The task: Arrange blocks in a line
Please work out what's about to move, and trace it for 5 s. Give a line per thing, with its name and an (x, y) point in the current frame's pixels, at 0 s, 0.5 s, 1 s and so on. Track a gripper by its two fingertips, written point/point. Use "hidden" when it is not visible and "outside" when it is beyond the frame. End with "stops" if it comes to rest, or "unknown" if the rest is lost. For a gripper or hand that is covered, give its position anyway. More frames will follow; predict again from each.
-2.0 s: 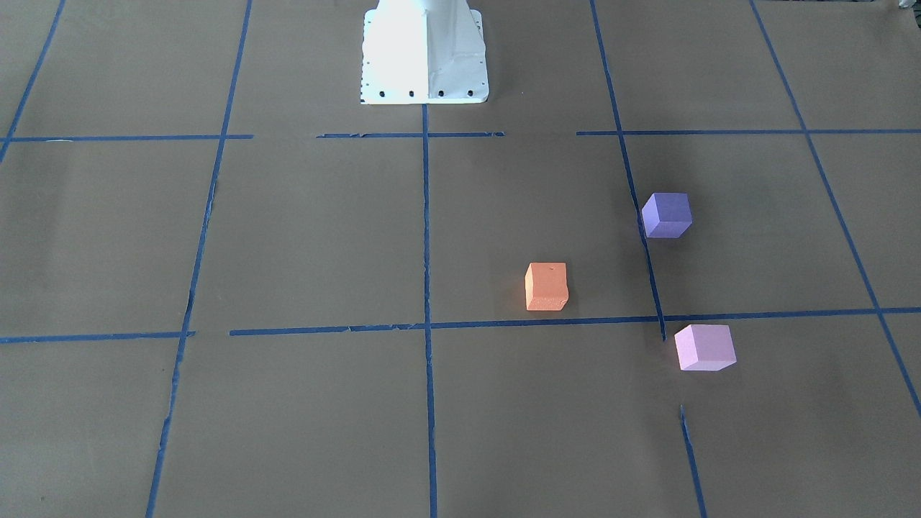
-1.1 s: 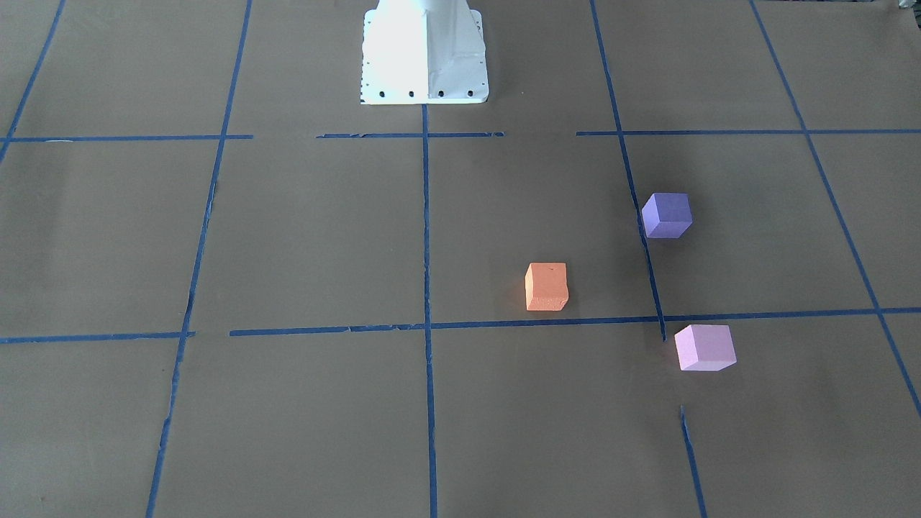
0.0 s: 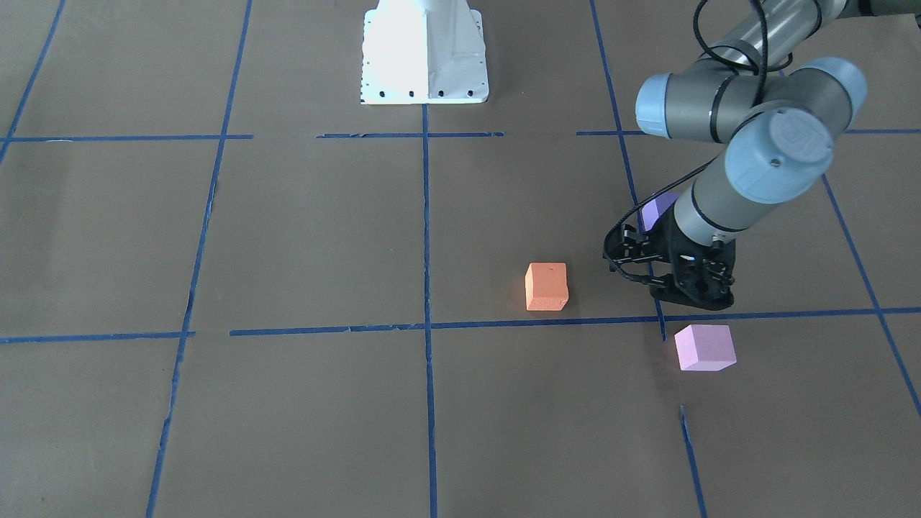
orange block: (547, 286) (547, 286) (547, 286) (547, 286) (547, 286) (547, 286) (548, 288) (551, 293) (613, 282) (679, 271) (695, 272)
robot's left gripper: (670, 278)/(614, 266) (610, 270)/(556, 265) (582, 267)/(530, 265) (578, 275)/(527, 272) (575, 282)/(527, 279) (567, 287)/(521, 285) (563, 285)/(520, 283) (561, 292)/(531, 290) (620, 283)/(589, 282) (700, 267)/(670, 264) (707, 274)/(678, 271)

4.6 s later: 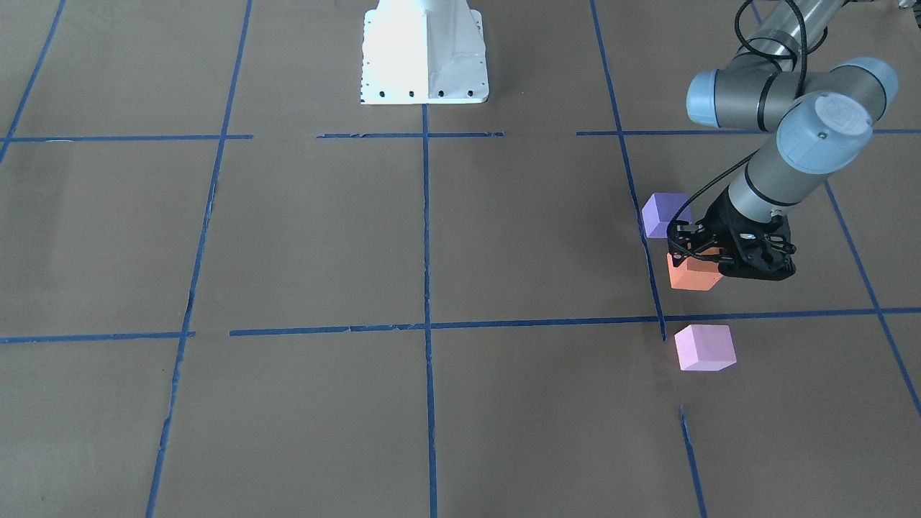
robot's left gripper: (704, 266)/(674, 263) (706, 276)/(677, 273) (705, 282)/(677, 280) (703, 282)/(676, 281) (702, 282)/(675, 282) (703, 282)/(671, 281) (712, 281)/(666, 279) (728, 276)/(679, 271) (767, 265)/(715, 261) (903, 273)/(842, 264) outside

